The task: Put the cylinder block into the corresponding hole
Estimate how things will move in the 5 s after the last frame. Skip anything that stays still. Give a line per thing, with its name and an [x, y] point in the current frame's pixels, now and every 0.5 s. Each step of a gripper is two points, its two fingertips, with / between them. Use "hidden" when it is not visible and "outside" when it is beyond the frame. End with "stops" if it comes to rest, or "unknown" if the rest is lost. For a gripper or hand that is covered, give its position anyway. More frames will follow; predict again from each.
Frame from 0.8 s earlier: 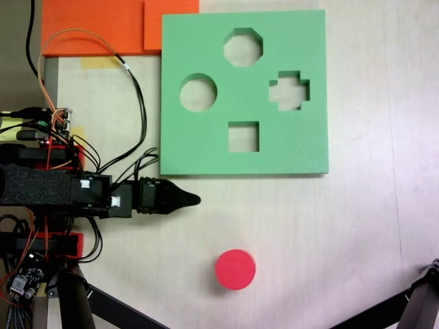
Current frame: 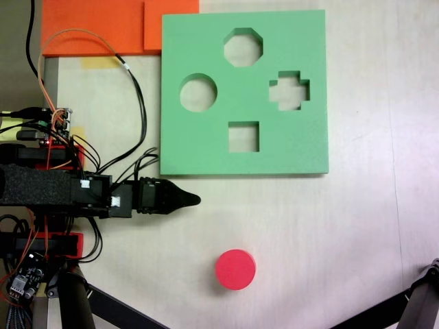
red cylinder block: [235, 269] [235, 269] [235, 269] [235, 269] [235, 269] [235, 269] [235, 269] [235, 269] [237, 269] [246, 273] [243, 250]
black robot gripper: [199, 200]/[200, 200] [199, 200]/[200, 200] [199, 198]/[200, 198] [199, 186]/[201, 191] [199, 170]/[205, 197] [201, 164]/[200, 212] [218, 182]/[208, 235] [223, 220]/[202, 267] [245, 244]/[222, 287] [263, 254]/[238, 297] [259, 233]/[241, 276]

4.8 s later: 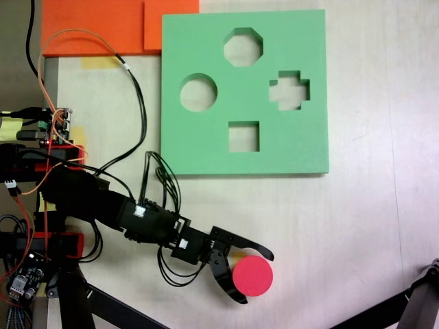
red cylinder block: [252, 276] [228, 212] [203, 149] [185, 97] [191, 88] [195, 83] [195, 88] stops
black robot gripper: [272, 259]/[246, 302] [239, 193]/[233, 236] [206, 127]/[219, 170] [180, 73]/[209, 115] [185, 66]/[216, 103] [189, 60]/[219, 97] [191, 64]/[222, 104] [173, 78]/[201, 109] [196, 144]/[208, 155] [209, 194]/[210, 194] [201, 200]/[203, 200]

